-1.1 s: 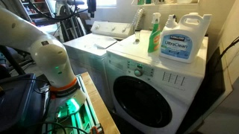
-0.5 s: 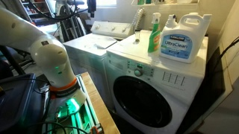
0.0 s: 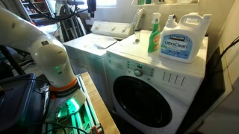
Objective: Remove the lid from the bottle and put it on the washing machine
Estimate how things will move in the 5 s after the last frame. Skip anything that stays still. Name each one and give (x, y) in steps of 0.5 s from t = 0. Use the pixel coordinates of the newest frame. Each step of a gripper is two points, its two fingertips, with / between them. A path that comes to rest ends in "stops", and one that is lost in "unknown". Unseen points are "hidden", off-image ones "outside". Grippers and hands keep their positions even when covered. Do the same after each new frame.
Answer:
small dark bottle lid: (138, 31) (138, 31) (138, 31) (138, 31) (138, 31) (138, 31) (138, 31) (138, 30) (138, 29) (137, 27) (133, 33)
gripper: (93, 18)/(90, 14) (95, 17)/(92, 13) (121, 14)/(116, 15) (130, 19)/(125, 19) (131, 23)/(128, 22) (136, 27)/(133, 27) (139, 30)/(135, 30) (140, 31)/(137, 31) (140, 29)/(138, 29) (139, 29)/(138, 28) (133, 35)/(135, 34)

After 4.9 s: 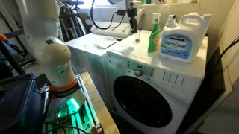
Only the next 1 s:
small dark bottle lid: (134, 32) (126, 45) (124, 47)
gripper: (135, 33)/(136, 33) (124, 48)/(127, 47) (125, 37)/(131, 33)

